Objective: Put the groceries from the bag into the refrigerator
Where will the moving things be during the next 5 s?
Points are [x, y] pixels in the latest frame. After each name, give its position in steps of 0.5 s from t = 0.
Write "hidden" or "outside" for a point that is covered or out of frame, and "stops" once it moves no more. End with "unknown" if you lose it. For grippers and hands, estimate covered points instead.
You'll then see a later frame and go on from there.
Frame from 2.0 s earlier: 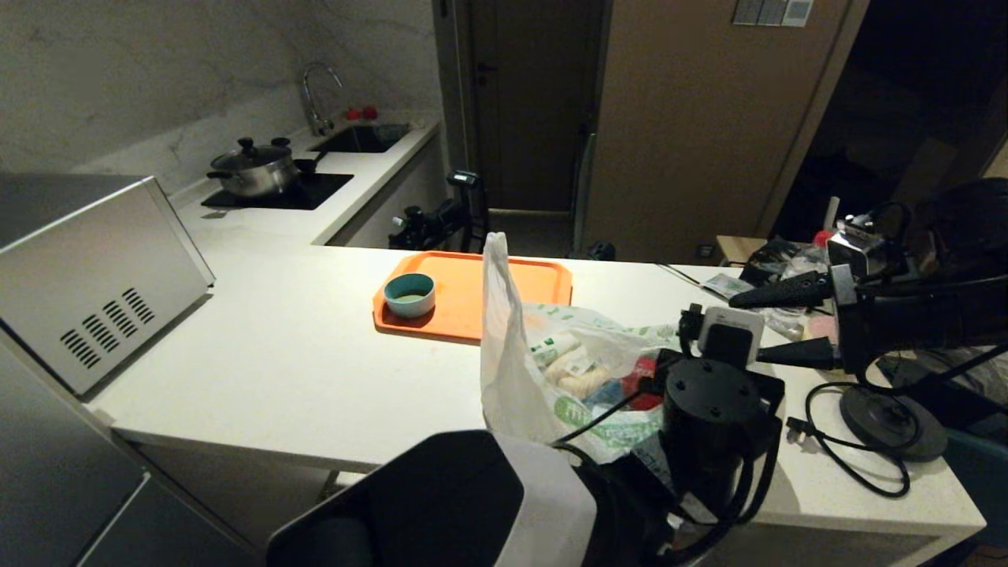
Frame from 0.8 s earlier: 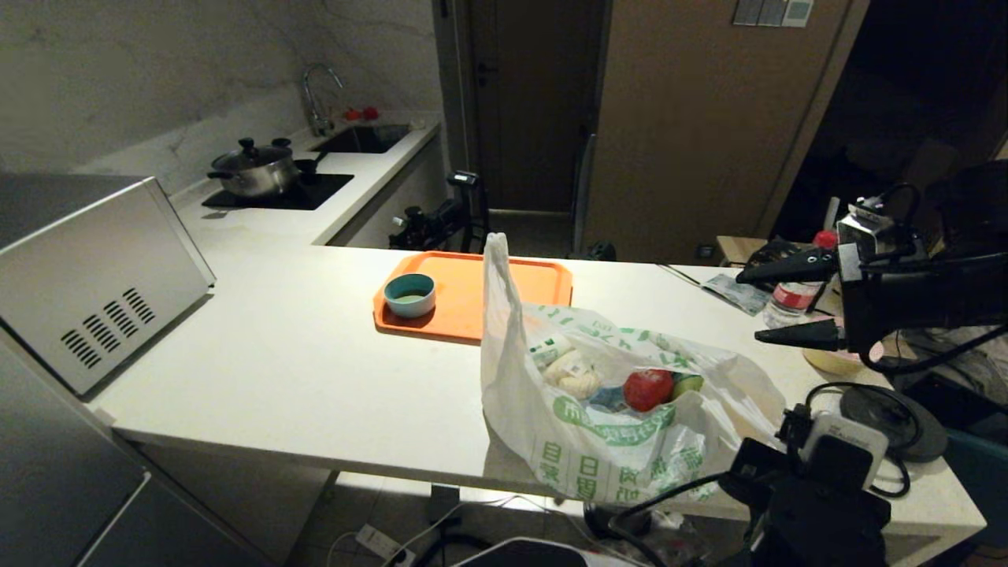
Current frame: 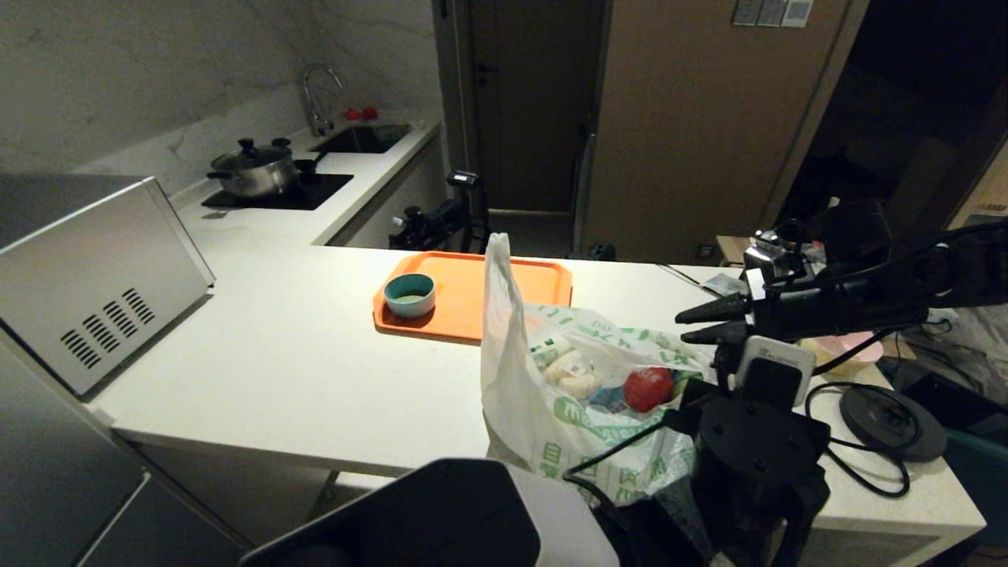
robot's left gripper: [767, 375] [613, 299] [485, 277] [451, 283] [452, 288] [456, 290] [458, 292] [457, 295] [458, 296] [458, 303] [460, 305]
robot's right gripper: [707, 321] [672, 337] [665, 337] [667, 330] [668, 339] [650, 354] [639, 355] [623, 345] [606, 350] [620, 370] [650, 386]

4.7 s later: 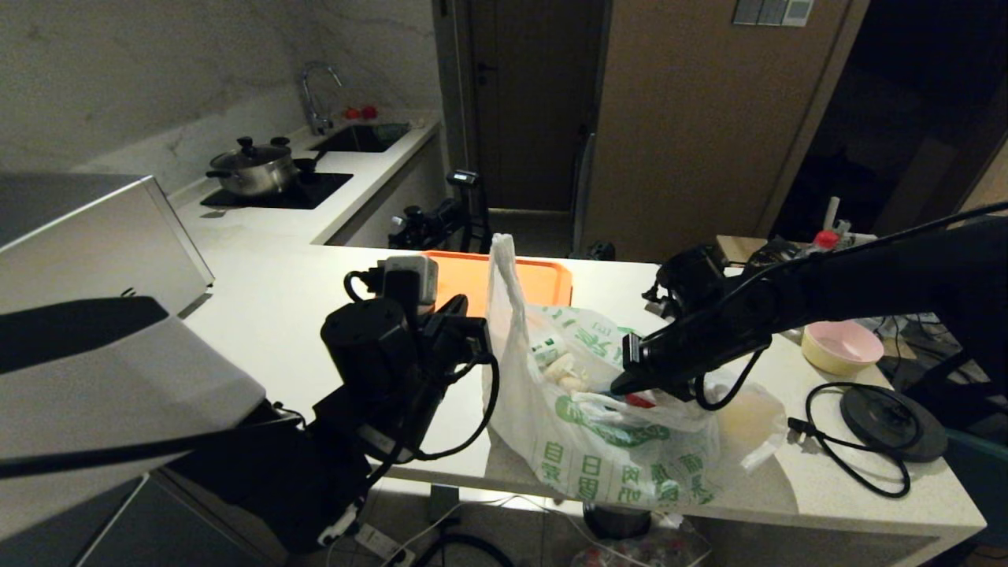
robot's left gripper: [459, 305] [459, 305] [460, 311] [462, 327] [466, 333] [511, 445] [612, 518] [628, 499] [596, 437] [587, 451] [591, 452]
robot's right gripper: [630, 380] [668, 382] [701, 364] [727, 330] [742, 307] [756, 289] [755, 298] [750, 315] stops

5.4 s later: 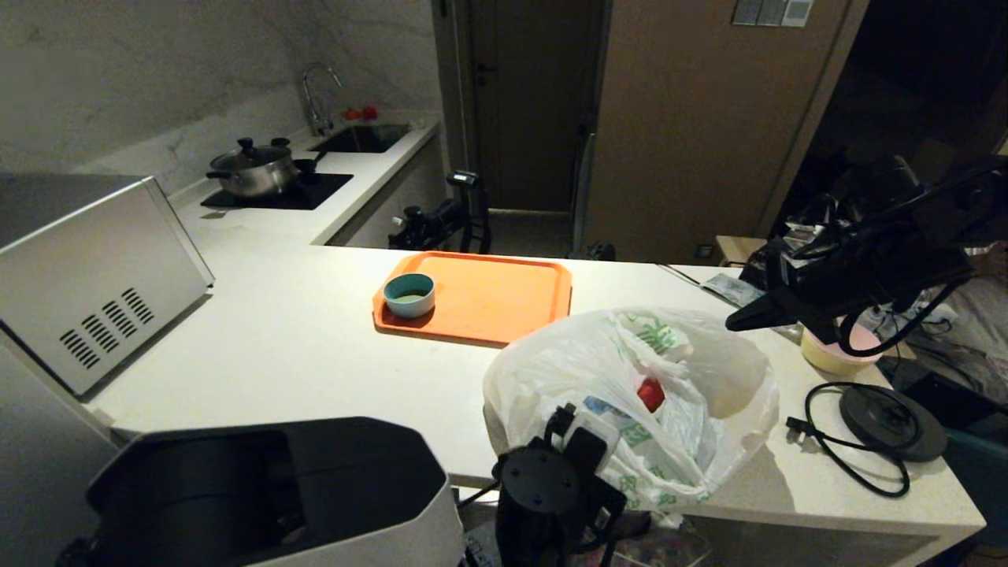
robot's left gripper: [594, 447] [632, 402] [618, 306] [570, 295] [527, 293] [503, 316] [506, 255] [468, 200] [292, 298] outside outside
robot's right gripper: [753, 315] [748, 327] [749, 339] [750, 344] [750, 343] [750, 341] [766, 330] [845, 357] [985, 474] outside outside

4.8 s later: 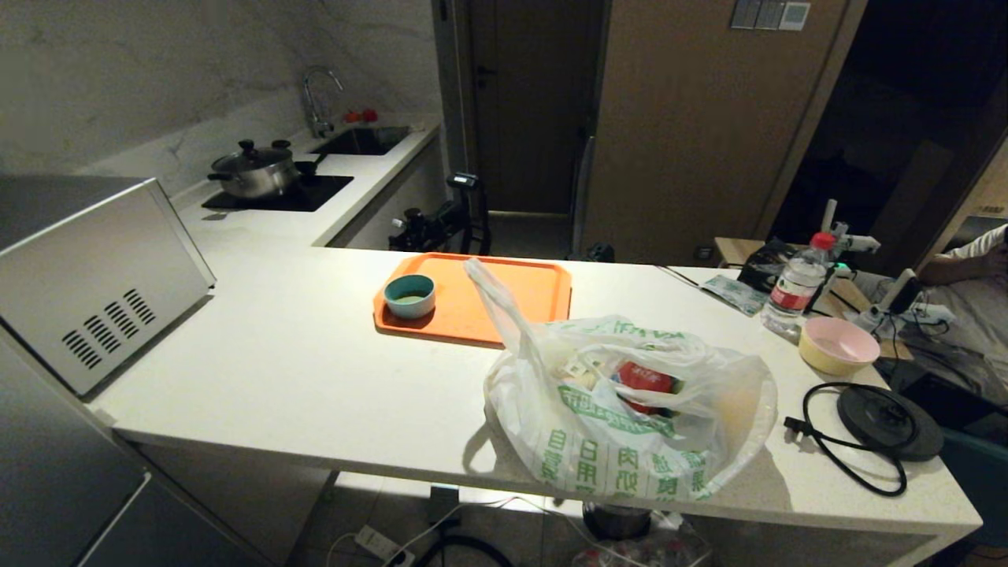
white plastic grocery bag: [625, 402] [625, 402] [625, 402] [619, 374] [610, 329] [603, 299] [600, 288] [598, 290] [633, 296] [768, 324] [868, 359]
large silver refrigerator door: hidden hidden hidden [9, 241] [22, 205] [41, 141] [49, 129] [50, 131] [76, 130] [167, 121] [230, 110]

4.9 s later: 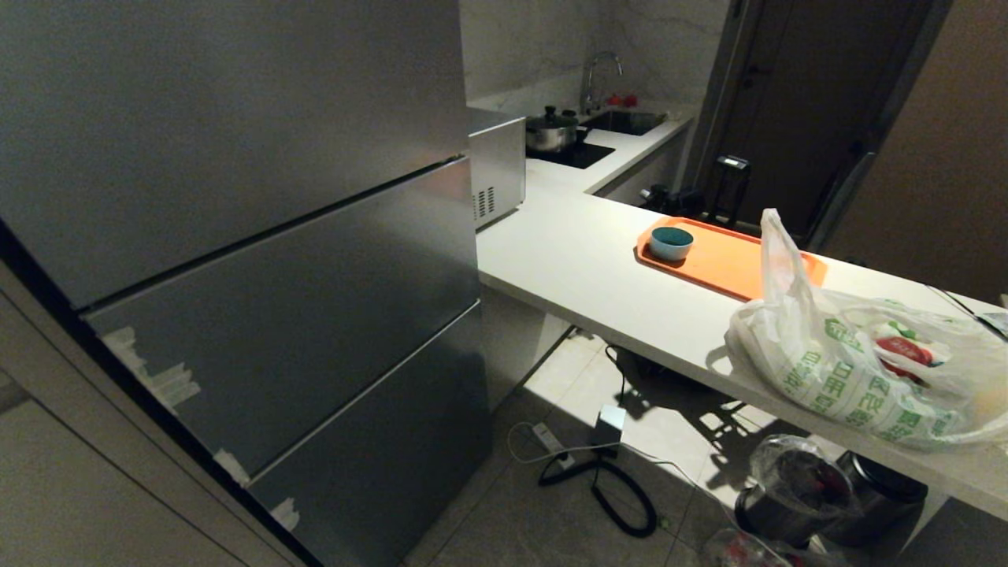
robot's left gripper: outside outside outside outside outside outside outside [4, 216] [13, 219] [23, 222] [33, 226]

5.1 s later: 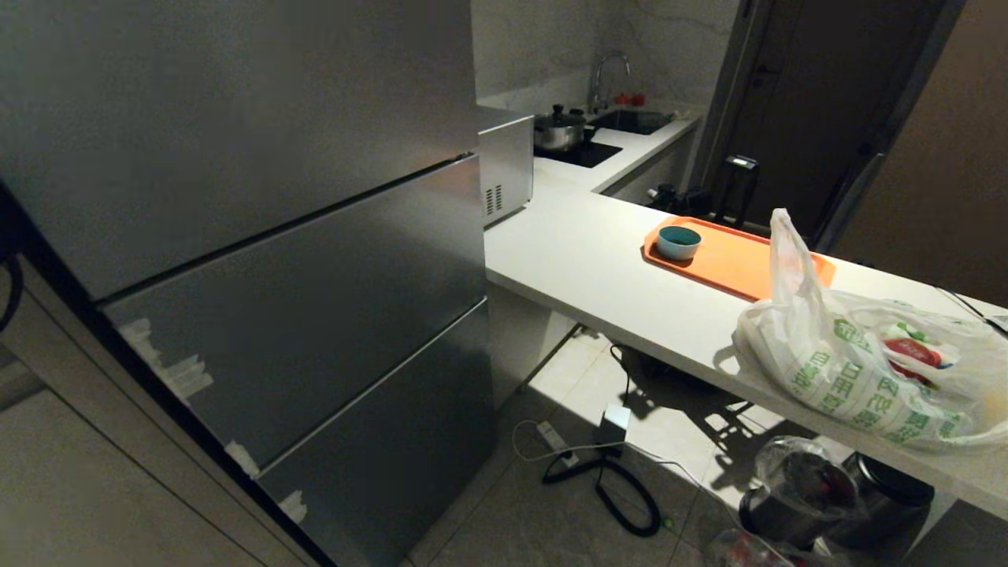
large silver refrigerator door: [238, 109] [236, 113] [235, 115] [235, 117] [244, 125] [320, 129] [472, 127] [623, 126] [667, 110] [657, 94] [649, 85]
robot's left gripper: [38, 229] [49, 231] [51, 229] [44, 242] [19, 240] outside outside outside [85, 265] [252, 310] [249, 336]

